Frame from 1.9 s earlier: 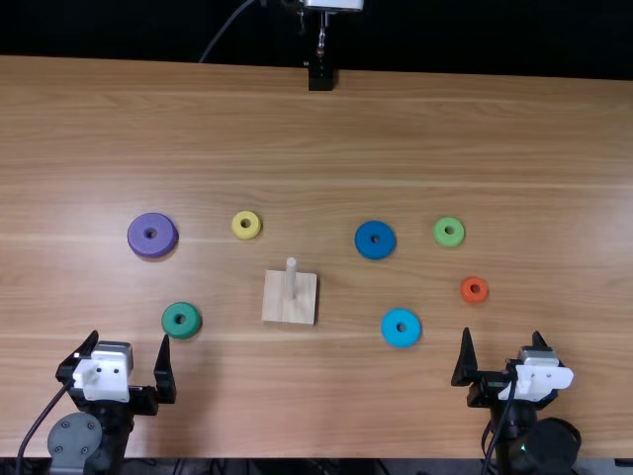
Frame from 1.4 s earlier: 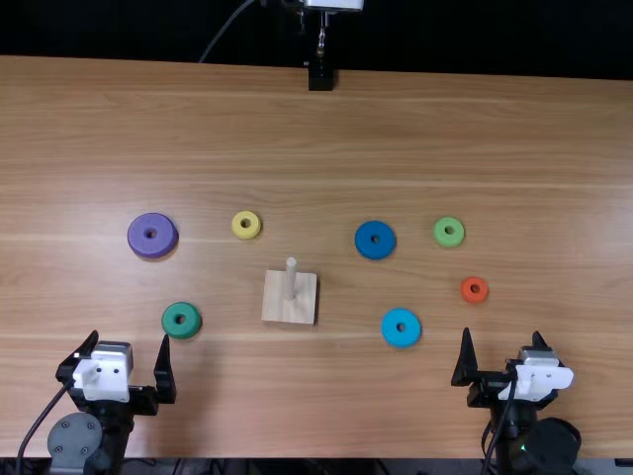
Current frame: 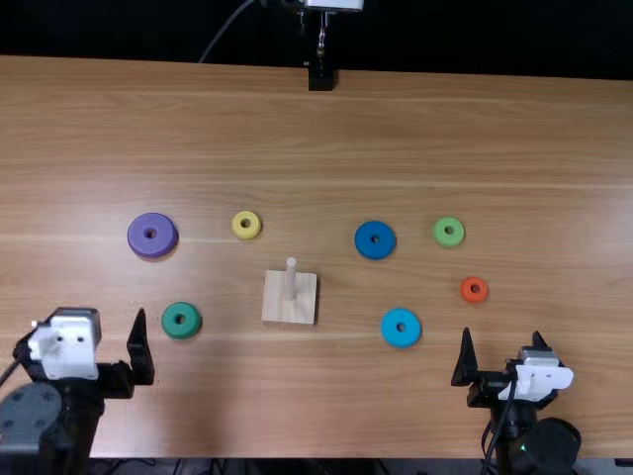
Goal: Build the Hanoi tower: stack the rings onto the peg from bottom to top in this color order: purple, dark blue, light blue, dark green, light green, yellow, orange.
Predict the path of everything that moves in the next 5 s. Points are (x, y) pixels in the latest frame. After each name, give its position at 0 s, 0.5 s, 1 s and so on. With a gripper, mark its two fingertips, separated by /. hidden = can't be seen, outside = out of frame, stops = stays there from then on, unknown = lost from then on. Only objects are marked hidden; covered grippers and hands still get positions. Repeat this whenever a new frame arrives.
purple ring: (152, 236) (152, 236) (152, 236) (152, 236) (152, 236) (152, 236) (152, 236) (152, 236) (151, 238) (138, 253) (120, 280)
robot's left gripper: (67, 309)/(143, 311) (76, 280)/(148, 280) (96, 262)/(162, 259) (110, 254)/(170, 254) (123, 243)/(179, 250) (125, 238)/(181, 245) (126, 239)/(181, 246) (128, 232)/(182, 239) (130, 235)/(176, 240) (113, 244)/(163, 249) (90, 272)/(146, 277)

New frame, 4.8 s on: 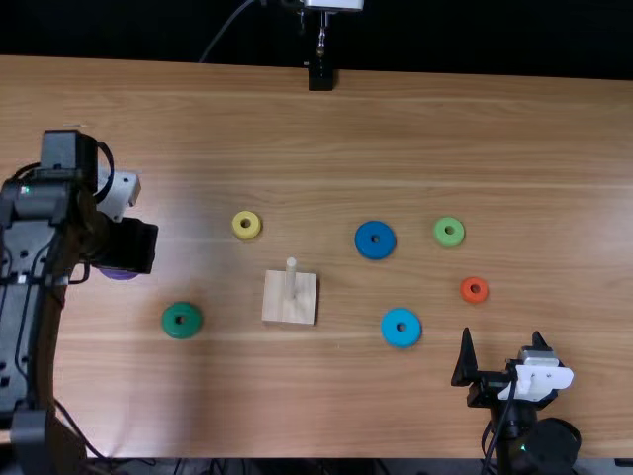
purple ring: (122, 254) (123, 314) (186, 301) (231, 275) (266, 268) (283, 268) (289, 267) (290, 266) (291, 286) (292, 294) (292, 294)
robot's left gripper: (96, 250)/(150, 255) (97, 311)/(154, 317) (164, 294)/(220, 307) (208, 264)/(262, 280) (246, 259)/(299, 276) (261, 255)/(313, 273) (267, 256)/(320, 274) (269, 256)/(321, 273) (265, 257)/(322, 276) (256, 240)/(316, 258) (151, 197)/(220, 198)

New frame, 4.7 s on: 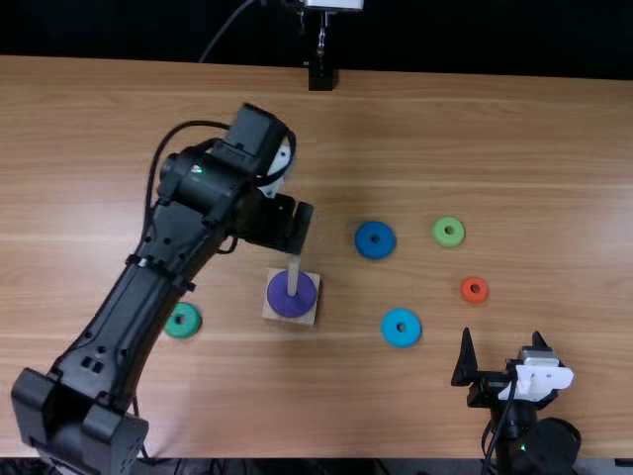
robot's left gripper: (237, 218)/(300, 232) (118, 198)/(187, 194) (86, 247)/(156, 243) (88, 319)/(154, 314) (97, 324)/(162, 322) (105, 326)/(170, 329) (99, 327)/(166, 333) stops

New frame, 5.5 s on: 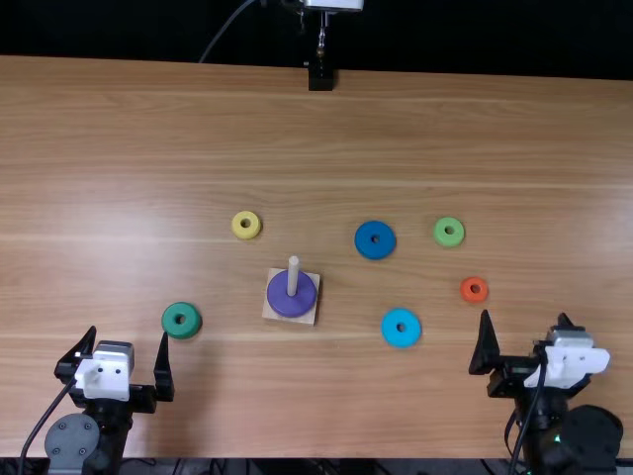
robot's right gripper: (484, 310)/(558, 311) (415, 261)/(484, 243) (367, 218)/(430, 211) (353, 229)/(410, 225) (347, 232)/(402, 228) (345, 234)/(400, 231) (344, 235)/(397, 232) (349, 242)/(398, 239) (354, 242)/(392, 239) (347, 239)/(387, 235) (331, 239)/(375, 227)

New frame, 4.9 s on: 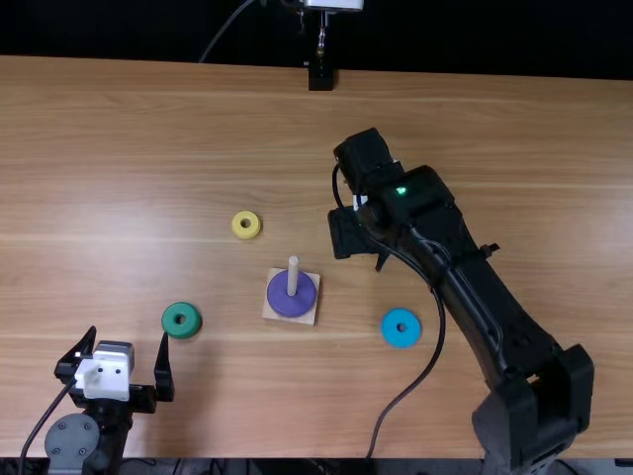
robot's right gripper: (338, 238)/(381, 230) (308, 246)/(353, 228) (284, 258)/(328, 237) (270, 270)/(314, 246) (270, 270)/(314, 246) (271, 271)/(314, 247) (272, 273)/(315, 249) (270, 274)/(313, 250) (267, 276)/(316, 249) (248, 255)/(306, 224) (312, 154)/(378, 142)

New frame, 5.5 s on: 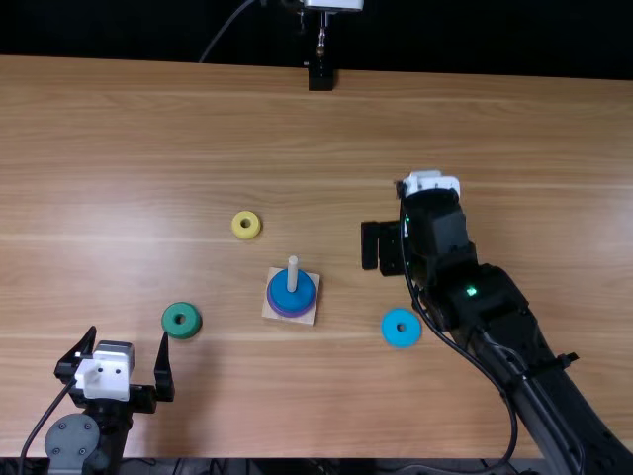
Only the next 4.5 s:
light blue ring: (401, 328) (401, 328) (401, 328) (401, 328) (401, 328) (401, 328) hidden hidden hidden (360, 281)
robot's right gripper: (365, 225)/(428, 217) (379, 288)/(439, 278) (377, 306)/(436, 298) (372, 318)/(430, 315) (371, 326)/(429, 324) (371, 334)/(427, 331) (378, 333)/(420, 332) (379, 331)/(416, 330) (364, 299)/(403, 296) (330, 292)/(373, 277)

